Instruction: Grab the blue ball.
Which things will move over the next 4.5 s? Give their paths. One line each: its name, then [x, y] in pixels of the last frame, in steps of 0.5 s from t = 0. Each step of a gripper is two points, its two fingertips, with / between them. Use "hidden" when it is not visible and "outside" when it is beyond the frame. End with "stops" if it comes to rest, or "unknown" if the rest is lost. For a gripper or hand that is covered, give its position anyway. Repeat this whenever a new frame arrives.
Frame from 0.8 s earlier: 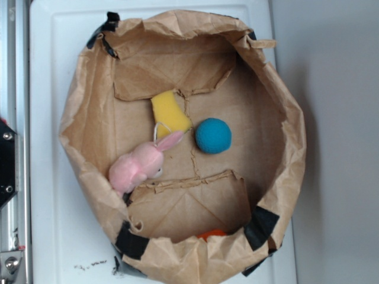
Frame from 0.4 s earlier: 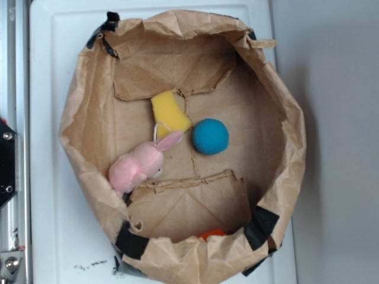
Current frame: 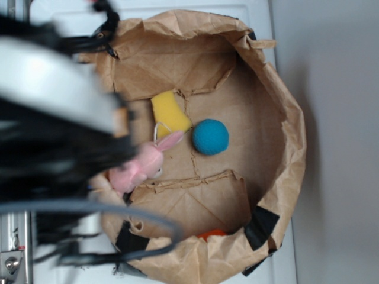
blue ball: [210, 137] [210, 137] [210, 137] [210, 137] [210, 137] [214, 138] [219, 141] stops
robot's right gripper: [84, 122]/[81, 217] [124, 115]/[121, 206] [171, 91]/[167, 165] [187, 88]/[184, 153] [200, 95]/[200, 153] [209, 100]/[212, 152] [222, 107]/[227, 156] [226, 110]/[232, 148] [228, 118]/[233, 146] [221, 126]/[224, 149]

